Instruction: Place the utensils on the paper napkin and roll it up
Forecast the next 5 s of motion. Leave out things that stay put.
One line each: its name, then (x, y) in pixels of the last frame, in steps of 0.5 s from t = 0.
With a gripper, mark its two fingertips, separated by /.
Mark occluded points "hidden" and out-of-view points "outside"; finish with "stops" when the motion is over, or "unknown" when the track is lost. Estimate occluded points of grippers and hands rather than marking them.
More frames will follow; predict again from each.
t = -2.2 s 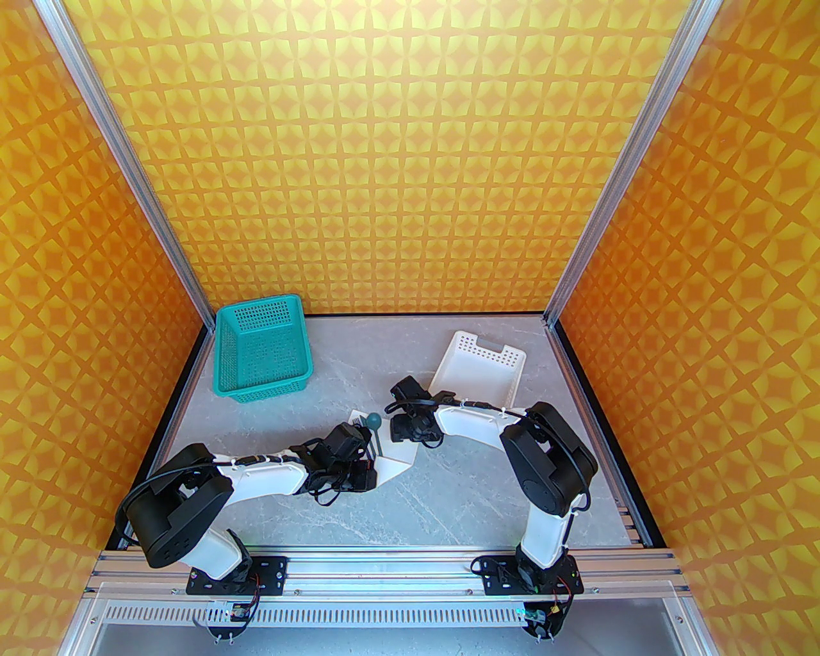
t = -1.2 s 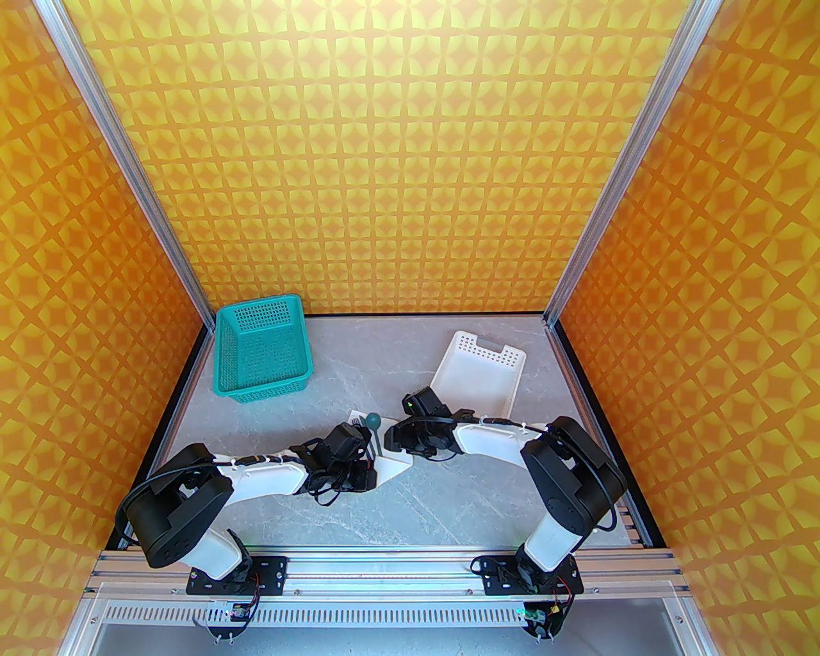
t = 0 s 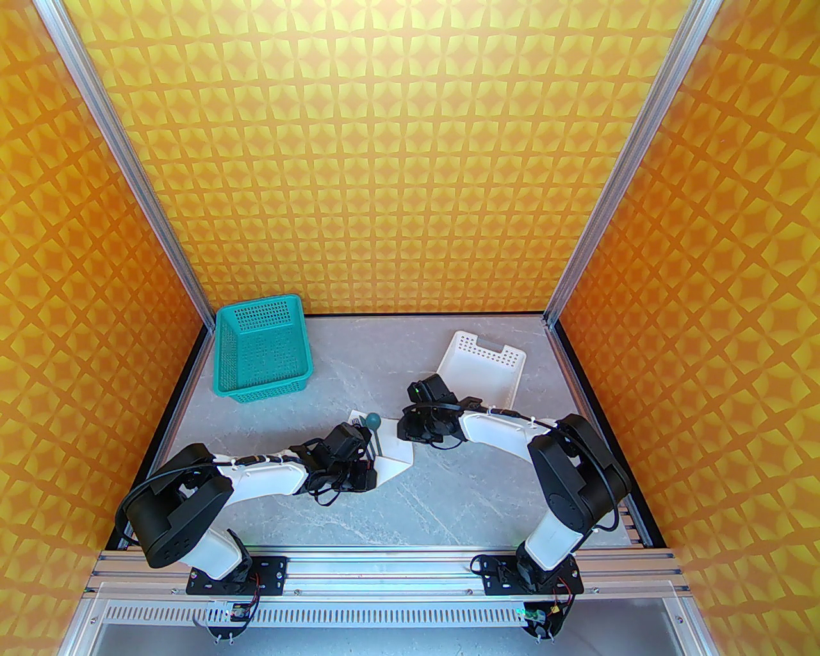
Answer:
left gripper: (374, 475)/(373, 470) (374, 475)/(373, 470) (374, 475)/(373, 470) (374, 475)/(373, 470) (374, 475)/(373, 470) (374, 475)/(373, 470) (374, 475)/(373, 470) (373, 475)/(372, 470) (369, 472)/(368, 466) (343, 461)/(341, 453) (342, 455)/(340, 446)
right gripper: (400, 437)/(400, 425) (406, 438)/(406, 429) (407, 441)/(406, 433) (406, 442)/(405, 434) (396, 443)/(395, 436) (387, 443)/(386, 437) (378, 446)/(378, 439) (373, 449)/(373, 443) (368, 450)/(368, 444) (360, 448)/(360, 441) (360, 448)/(360, 441)

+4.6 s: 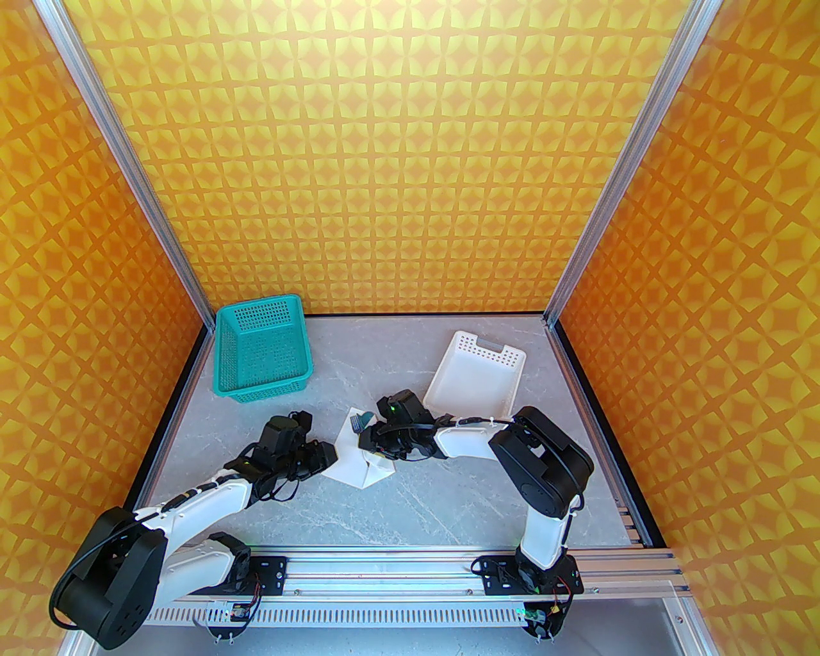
left gripper: (337, 459)/(334, 450) (343, 454)/(341, 445) (350, 449)/(347, 441) (355, 447)/(352, 440) (356, 448)/(354, 442) (351, 452)/(350, 446) stops
right gripper: (359, 447)/(359, 441) (360, 448)/(360, 441) (362, 448)/(362, 442) (363, 448)/(363, 442) (363, 449)/(363, 442) (368, 451)/(368, 442) (389, 468)/(389, 457) (385, 470)/(385, 461) (383, 474)/(383, 465) (386, 478)/(386, 469) (391, 478)/(391, 468)

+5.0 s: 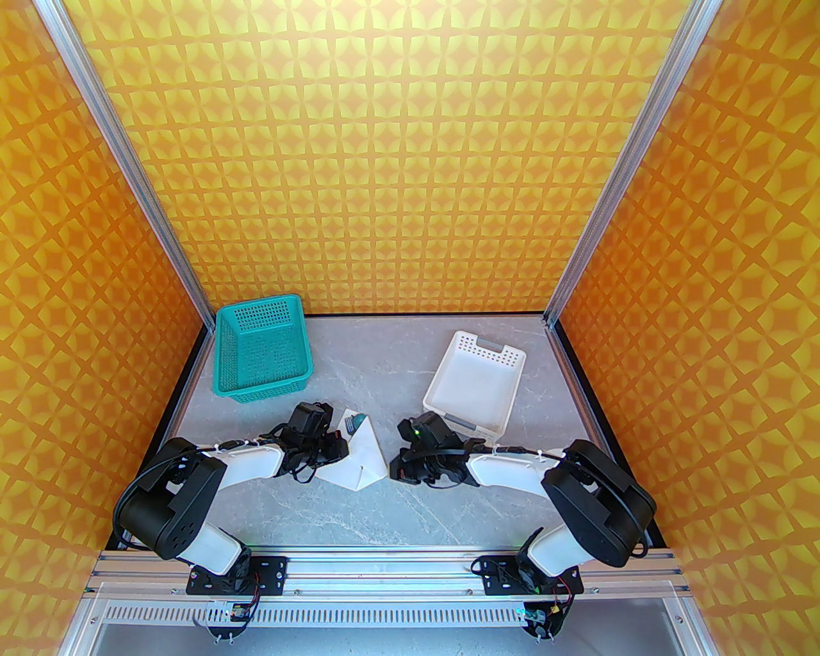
right gripper: (391, 478)/(391, 468) (378, 466)/(378, 457) (384, 474)/(384, 466) (390, 470)/(390, 460) (383, 448)/(383, 438) (375, 438)/(375, 429) (374, 439)/(374, 432) (376, 437)/(376, 427) (374, 443)/(374, 433) (374, 450)/(374, 442) (381, 452)/(381, 442)

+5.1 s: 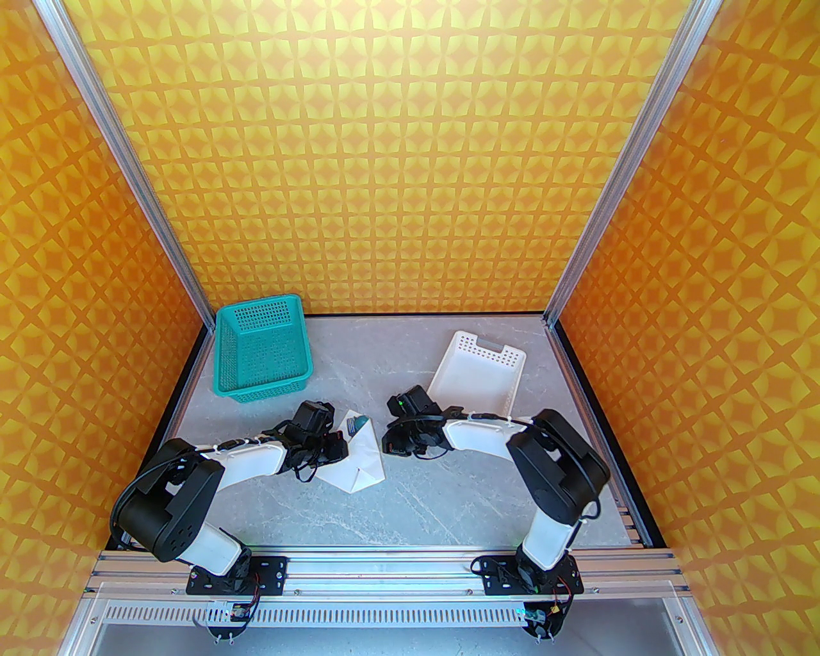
right gripper: (383, 452)/(383, 442) (379, 454)/(379, 443) (375, 457)/(375, 448) (377, 463)/(377, 455) (386, 468)/(386, 457) (375, 472)/(375, 461) (380, 476)/(380, 466) (385, 481)/(385, 471) (376, 482)/(376, 472) (374, 483)/(374, 474) (380, 477)/(380, 467)

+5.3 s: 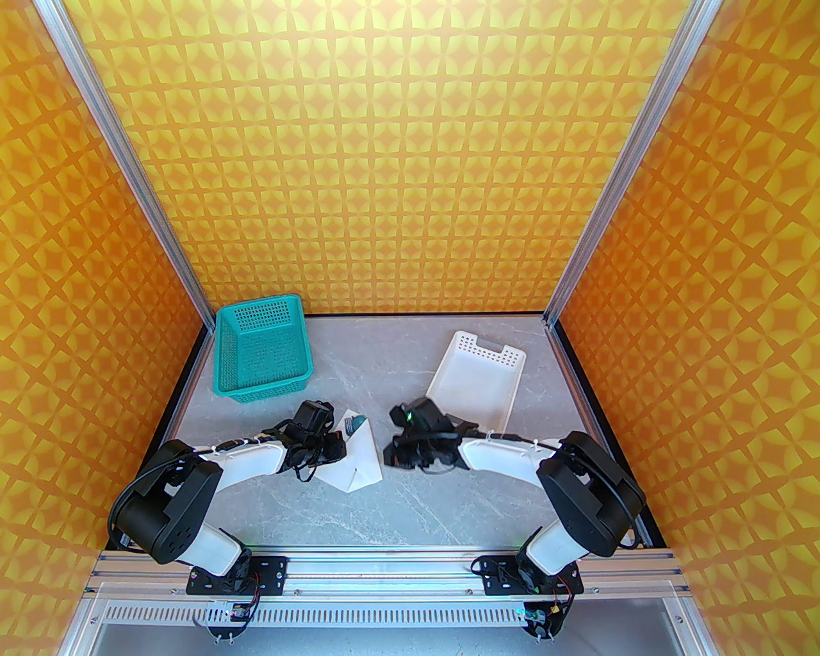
right gripper: (384, 464)/(384, 454) (373, 441)/(373, 431) (370, 439)/(370, 431) (375, 439)/(375, 431) (377, 449)/(377, 440) (377, 461)/(377, 453) (377, 471)/(377, 461) (375, 479)/(375, 470) (378, 486)/(378, 476) (367, 468)/(365, 458) (357, 461)/(355, 451)

